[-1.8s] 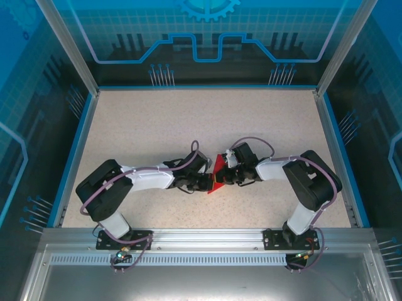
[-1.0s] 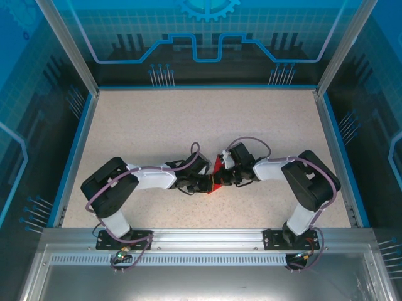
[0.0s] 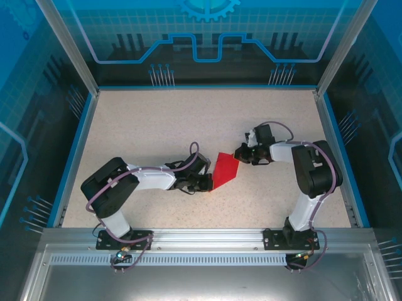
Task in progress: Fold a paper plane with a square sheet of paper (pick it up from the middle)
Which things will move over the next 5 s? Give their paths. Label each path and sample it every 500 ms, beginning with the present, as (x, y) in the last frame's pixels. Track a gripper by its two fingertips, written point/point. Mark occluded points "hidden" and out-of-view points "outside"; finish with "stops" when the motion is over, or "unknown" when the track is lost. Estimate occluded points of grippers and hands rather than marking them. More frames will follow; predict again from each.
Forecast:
red folded paper: (224, 170) (224, 170) (224, 170) (224, 170) (223, 170) (222, 169) (220, 166) (221, 142) (217, 133) (213, 137) (202, 139)
robot's left gripper: (210, 188)/(210, 188) (210, 188)/(210, 188) (219, 174)/(221, 174) (216, 173)/(216, 173) (213, 174)/(213, 174) (208, 173)/(210, 173) (196, 165)/(209, 162) (200, 154)/(212, 145) (212, 153)/(217, 144) (214, 148)/(217, 144) (214, 147)/(214, 147)
robot's right gripper: (235, 157)/(235, 157) (240, 145)/(246, 148) (228, 166)/(235, 170) (225, 168)/(230, 171) (220, 168)/(225, 171) (218, 167)/(221, 170) (219, 167)/(219, 167) (220, 140)/(220, 140) (216, 131)/(216, 132) (214, 136)/(214, 137) (214, 141)/(214, 141)

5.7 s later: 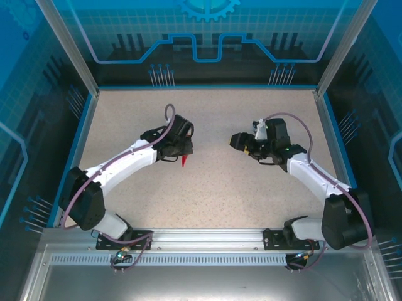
red folded paper: (185, 142) (182, 148) (187, 155) (187, 156) (187, 156) (199, 164) (198, 164) (200, 164) (206, 165) stops
robot's left gripper: (184, 147)/(186, 147) (180, 154)/(182, 154) (188, 153)/(204, 150) (151, 154)/(168, 144) (150, 153)/(167, 143) (156, 155)/(172, 144) (167, 163)/(181, 150) (171, 164)/(185, 152) (176, 166)/(190, 155) (185, 168)/(198, 157) (196, 173)/(203, 167)
robot's right gripper: (230, 142)/(241, 148) (236, 148)/(249, 155) (229, 156)/(244, 160) (178, 163)/(188, 163) (177, 169)/(185, 167) (198, 179)/(206, 173) (197, 172)/(206, 173) (198, 173)/(206, 172) (205, 164)/(213, 163) (209, 167)/(217, 168) (211, 164)/(217, 166)

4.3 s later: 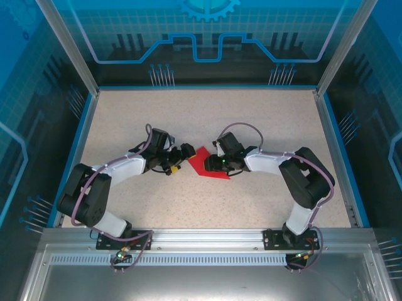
robot's left gripper: (180, 167)/(194, 155) (192, 172)/(202, 163) (198, 175)/(204, 169) (202, 173)/(206, 169) (205, 167)/(206, 167) (206, 165)/(206, 165) (206, 166)/(206, 166) (205, 166)/(205, 166) (204, 166)/(205, 165) (184, 156)/(191, 148) (184, 169)/(190, 164)
robot's right gripper: (206, 166)/(214, 166) (210, 164)/(217, 167) (211, 164)/(217, 166) (211, 164)/(217, 166) (212, 164)/(221, 164) (210, 174)/(224, 162) (209, 172)/(215, 164) (209, 168)/(213, 162) (211, 166)/(212, 163) (209, 170)/(209, 169) (204, 172)/(204, 172)

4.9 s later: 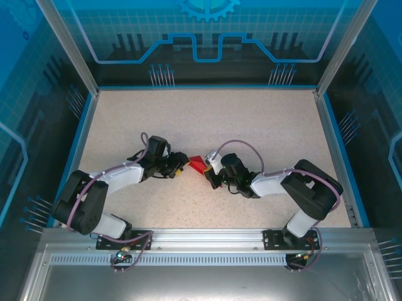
robot's left gripper: (182, 169)/(189, 163) (189, 168)/(193, 164) (191, 169)/(195, 166) (194, 171)/(197, 168) (198, 169)/(201, 166) (200, 169)/(203, 167) stops
robot's right gripper: (205, 171)/(205, 171) (202, 174)/(203, 174) (203, 174)/(203, 174) (203, 172)/(204, 172) (207, 172)/(207, 172) (207, 172)/(207, 172) (207, 172)/(207, 172) (206, 171)/(208, 172) (211, 174)/(215, 174) (213, 177)/(215, 176) (213, 178)/(214, 178)

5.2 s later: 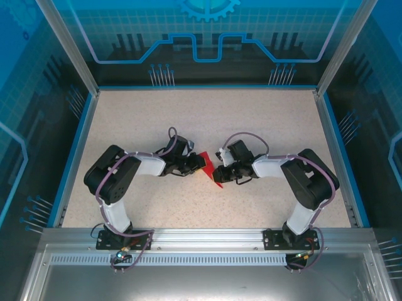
robot's left gripper: (202, 167)/(205, 165) (207, 166)/(210, 165) (206, 174)/(208, 173) stops
robot's right gripper: (213, 179)/(214, 178) (214, 178)/(215, 178) (213, 178)/(215, 178) (213, 179)/(215, 178) (213, 179)/(215, 179) (213, 179)/(216, 179) (216, 181)/(217, 181) (215, 182)/(218, 181) (219, 184)/(220, 184) (217, 184)/(219, 184) (218, 177)/(223, 176)

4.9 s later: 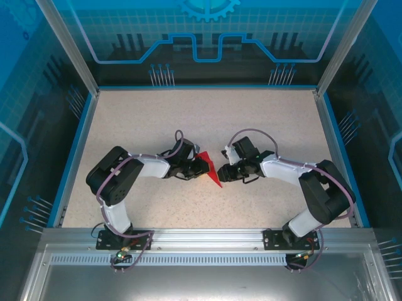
robot's right gripper: (219, 178)/(223, 177) (212, 178)/(215, 178) (212, 170)/(217, 169) (211, 181)/(212, 181) (212, 181)/(212, 181) (212, 181)/(212, 181) (213, 185)/(214, 184) (214, 186)/(214, 186) (215, 188)/(215, 188) (216, 190)/(217, 190) (213, 184)/(214, 183)

